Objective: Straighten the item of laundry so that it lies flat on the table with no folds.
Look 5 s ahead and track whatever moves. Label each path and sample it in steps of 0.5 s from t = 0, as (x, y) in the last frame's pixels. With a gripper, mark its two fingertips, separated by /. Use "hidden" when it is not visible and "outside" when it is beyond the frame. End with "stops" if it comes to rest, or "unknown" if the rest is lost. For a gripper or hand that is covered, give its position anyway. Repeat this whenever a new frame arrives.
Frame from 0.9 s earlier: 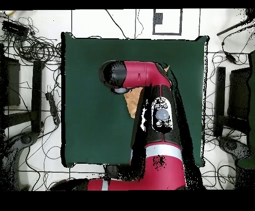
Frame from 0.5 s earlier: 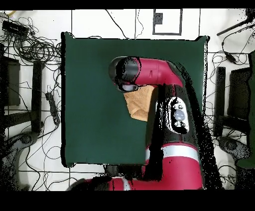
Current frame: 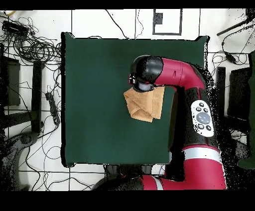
gripper: (139, 83)/(147, 84) (136, 84)/(144, 85) (127, 85)/(135, 85) (120, 81)/(129, 81) (121, 81)/(129, 81) (121, 82)/(129, 82) (122, 84)/(131, 84) (131, 85)/(139, 85) (138, 85)/(146, 85) (133, 84)/(141, 85) (126, 84)/(134, 84)

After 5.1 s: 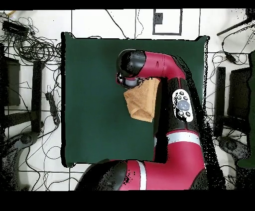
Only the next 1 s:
gripper: (126, 84)/(134, 84) (126, 85)/(134, 85) (126, 90)/(133, 90)

